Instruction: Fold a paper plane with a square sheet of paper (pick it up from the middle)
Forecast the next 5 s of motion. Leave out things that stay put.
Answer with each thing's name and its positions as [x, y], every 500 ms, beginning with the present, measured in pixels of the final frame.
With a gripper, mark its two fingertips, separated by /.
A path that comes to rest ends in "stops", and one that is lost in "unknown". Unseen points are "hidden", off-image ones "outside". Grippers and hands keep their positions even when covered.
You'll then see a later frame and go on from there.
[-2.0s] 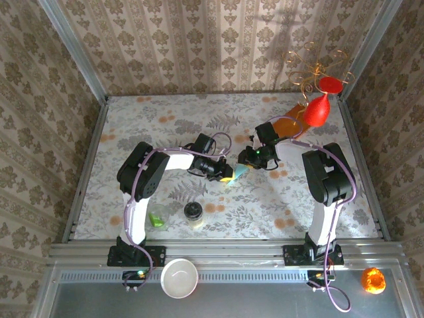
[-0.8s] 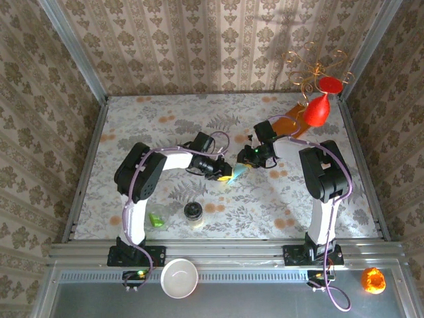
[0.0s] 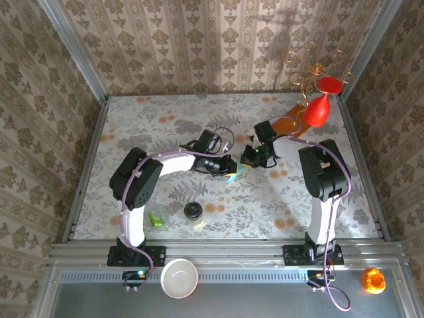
robot's left gripper: [236, 172]/[238, 172] [236, 173]/[238, 173] [234, 175]/[235, 174] [233, 174]/[233, 174] [232, 175]/[233, 174] [233, 175]/[233, 175] [232, 175]/[233, 174] [233, 174]/[234, 174] [236, 175]/[236, 175] [234, 177]/[235, 177] [229, 182]/[229, 182]

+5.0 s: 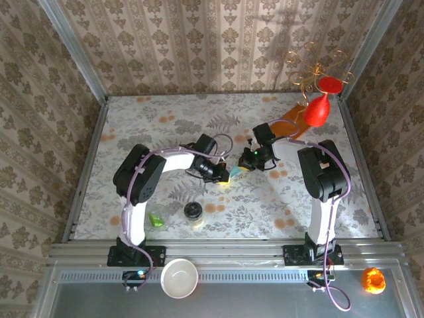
robot's left gripper: [228, 182]/[229, 182] [226, 176]/[226, 176] [229, 176]/[230, 176] [229, 176]/[229, 176] [229, 177]/[229, 176] [230, 175]/[230, 175] [234, 167]/[235, 167] [233, 168]/[234, 168] stops
robot's right gripper: [241, 167]/[242, 167] [238, 167]/[239, 167] [234, 169]/[235, 169] [239, 160]/[241, 161] [245, 159]/[247, 159] [245, 160]/[247, 160] [245, 160]/[247, 160] [242, 157]/[244, 158] [242, 162]/[243, 163] [256, 151]/[257, 152] [252, 151]/[254, 152]

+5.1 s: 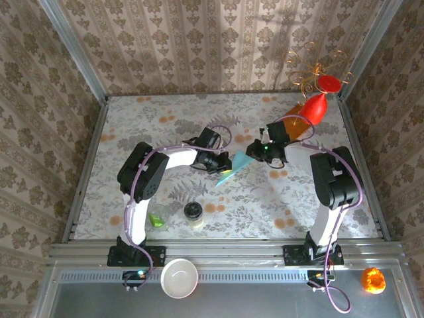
light blue folded paper: [236, 166] [236, 166] [235, 166] [234, 166] [234, 166] [233, 166] [231, 167] [229, 166] [226, 165] [224, 165] [223, 165]
robot's left gripper: [230, 170]/[231, 170] [230, 170]/[230, 170] [229, 170]/[230, 170] [204, 153]/[213, 149] [174, 163]/[191, 156] [175, 166]/[192, 159] [176, 167]/[193, 160] [175, 167]/[192, 159] [171, 167]/[185, 156] [189, 174]/[201, 166] [205, 168]/[214, 163]
robot's right gripper: [247, 152]/[249, 153] [246, 160]/[247, 161] [258, 153]/[259, 154] [247, 158]/[257, 163] [232, 160]/[247, 166] [234, 166]/[247, 171] [237, 168]/[244, 171] [240, 169]/[241, 169] [217, 157]/[218, 157] [228, 163]/[229, 163] [232, 164]/[232, 164]

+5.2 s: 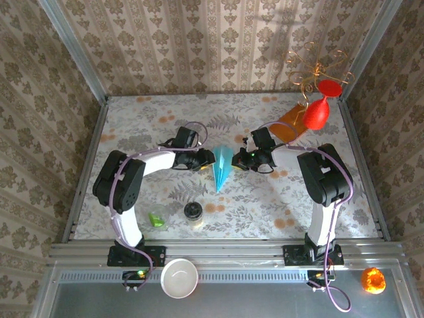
light blue folded paper: [222, 165] [220, 164] [218, 165] [221, 165] [222, 166] [222, 166] [223, 166] [223, 166] [220, 165] [209, 149] [209, 137]
robot's left gripper: [209, 164]/[214, 161] [209, 163]/[209, 163] [204, 167]/[206, 166] [203, 160]/[210, 157] [214, 170]/[224, 170] [218, 175]/[228, 176] [218, 176]/[224, 177] [219, 176]/[223, 176] [219, 177]/[220, 177] [205, 158]/[206, 158] [206, 145]/[207, 145]
robot's right gripper: [232, 164]/[232, 164] [233, 163]/[233, 163] [233, 163]/[233, 164] [233, 165]/[233, 165] [233, 165]/[233, 165] [233, 165]/[233, 165] [233, 165]/[233, 165] [231, 164]/[234, 165] [232, 162]/[236, 164] [243, 159]/[253, 163] [244, 162]/[254, 166]

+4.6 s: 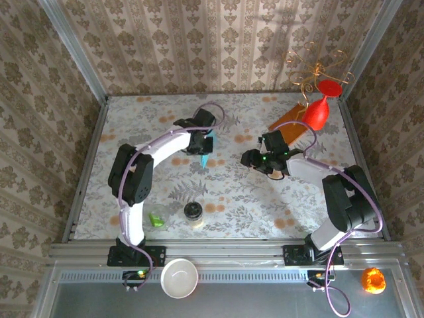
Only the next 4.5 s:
robot's left gripper: [204, 152]/[204, 152] [206, 146]/[207, 146] [203, 147]/[209, 147] [201, 146]/[211, 147] [201, 146]/[212, 145] [184, 129]/[201, 125] [130, 156]/[154, 147] [113, 164]/[137, 156] [119, 160]/[142, 156] [128, 155]/[150, 154]
robot's right gripper: [244, 160]/[254, 164] [244, 163]/[254, 167] [244, 164]/[254, 168] [244, 164]/[254, 168] [244, 163]/[254, 167] [258, 149]/[273, 152] [286, 156]/[310, 162] [309, 155]/[332, 164] [294, 149]/[317, 153] [288, 149]/[311, 151]

